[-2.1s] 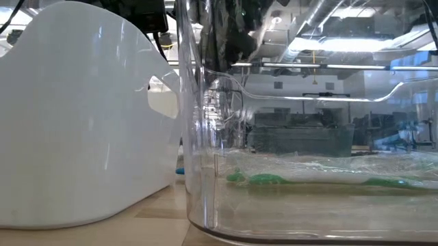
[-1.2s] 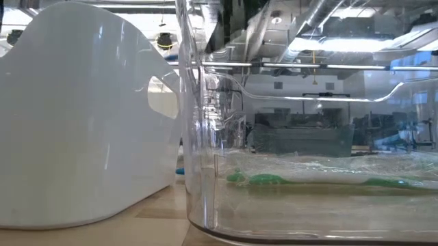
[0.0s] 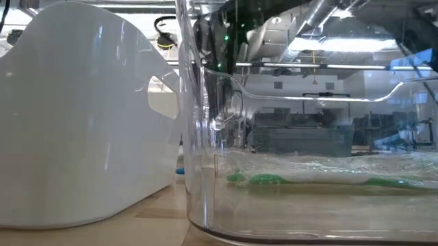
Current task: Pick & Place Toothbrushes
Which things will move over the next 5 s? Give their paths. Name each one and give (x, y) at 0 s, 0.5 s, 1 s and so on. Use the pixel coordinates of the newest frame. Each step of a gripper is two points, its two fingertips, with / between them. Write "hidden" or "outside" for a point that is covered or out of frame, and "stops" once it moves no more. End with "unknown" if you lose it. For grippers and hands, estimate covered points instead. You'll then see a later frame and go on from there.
robot's left gripper: outside outside outside outside outside outside outside outside outside (123, 83)/(123, 83) (85, 130)/(84, 130)
robot's right gripper: (205, 121)/(205, 121) (211, 133)/(213, 132) (210, 132)/(215, 129) (208, 116)/(214, 113) (185, 54)/(191, 57) (167, 13)/(169, 24) (165, 49)/(169, 59) (194, 20)/(196, 32) (230, 16)/(230, 26) (237, 20)/(236, 30) (237, 24)/(237, 33)

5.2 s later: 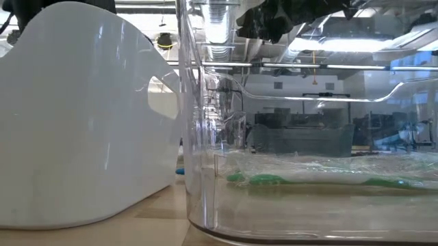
robot's left gripper: (82, 139)/(80, 140) (73, 146)/(65, 152) (56, 156)/(49, 163) (52, 162)/(50, 164) (67, 145)/(67, 145) (79, 125)/(79, 125) (112, 107)/(112, 107) (128, 110)/(128, 110) (176, 93)/(176, 93) (180, 86)/(180, 86) (179, 88)/(179, 88)
robot's right gripper: (237, 24)/(237, 33) (239, 30)/(239, 40) (241, 35)/(240, 44) (240, 32)/(239, 42) (239, 29)/(239, 39) (221, 50)/(221, 58) (198, 60)/(197, 67) (186, 51)/(186, 59) (197, 63)/(195, 70) (209, 78)/(207, 84) (210, 82)/(210, 83)

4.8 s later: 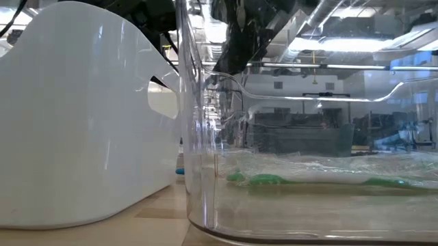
robot's left gripper: (179, 87)/(179, 87) (180, 87)/(180, 87) (182, 45)/(181, 35) outside outside outside outside outside outside outside (166, 4)/outside
robot's right gripper: (210, 80)/(209, 84) (213, 85)/(213, 86) (213, 84)/(213, 84) (212, 77)/(212, 77) (206, 80)/(206, 81) (198, 121)/(199, 121) (209, 127)/(210, 127) (209, 130)/(213, 130) (198, 103)/(203, 105) (201, 96)/(203, 99) (196, 71)/(197, 77)

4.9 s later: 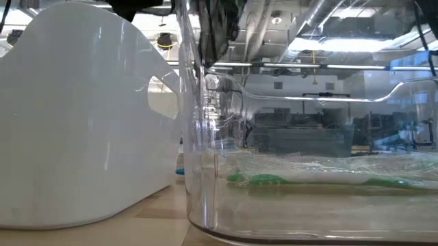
green and white wrapped toothbrush: hidden hidden hidden hidden hidden hidden hidden hidden (222, 152) (228, 117) (234, 83)
robot's left gripper: outside outside (213, 35)/(212, 28) (213, 73)/(211, 67) (200, 86)/(197, 81) (175, 120)/(172, 116) (155, 137)/(152, 133) (158, 160)/(154, 162) (157, 162)/(156, 162) (155, 132)/(155, 132) (165, 98)/(165, 98)
robot's right gripper: (190, 73)/(191, 78) (225, 30)/(226, 39) outside/(265, 1) (269, 31)/(269, 40) (262, 53)/(263, 60) (262, 53)/(263, 60) (262, 53)/(263, 60) (262, 54)/(263, 60) (262, 54)/(263, 60) (263, 48)/(263, 56) (265, 37)/(263, 45)

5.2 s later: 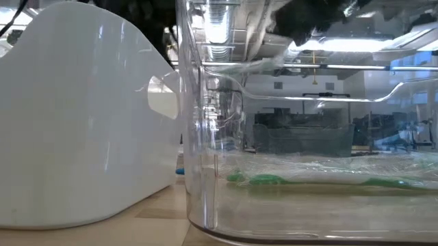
green and white wrapped toothbrush: (236, 69) hidden hidden hidden hidden hidden (335, 31) (338, 104) (345, 171) (346, 182) (346, 182)
robot's left gripper: (175, 83)/(175, 82) (211, 28)/(211, 27) outside outside outside outside outside outside outside outside outside
robot's right gripper: (269, 22)/(264, 32) outside/(270, 4) outside (305, 3)/(293, 21) (323, 18)/(322, 20) (349, 13)/(348, 14) (382, 78)/(381, 78) (384, 156)/(383, 156) (396, 160)/(384, 159) (399, 146)/(377, 146) outside/(324, 1)

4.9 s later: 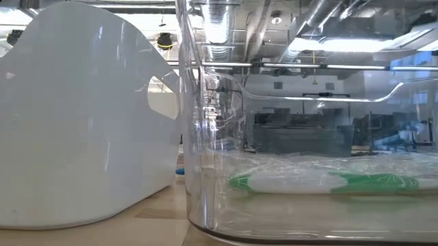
robot's left gripper: outside outside outside outside (223, 1)/outside (200, 70)/(200, 63) (189, 132)/(188, 131) (190, 135)/(189, 137) (189, 148)/(188, 150) (189, 150)/(188, 153) (195, 132)/(198, 132)
robot's right gripper: (349, 22)/(339, 33) outside outside outside outside outside/(244, 2) (244, 18)/(245, 20) stops

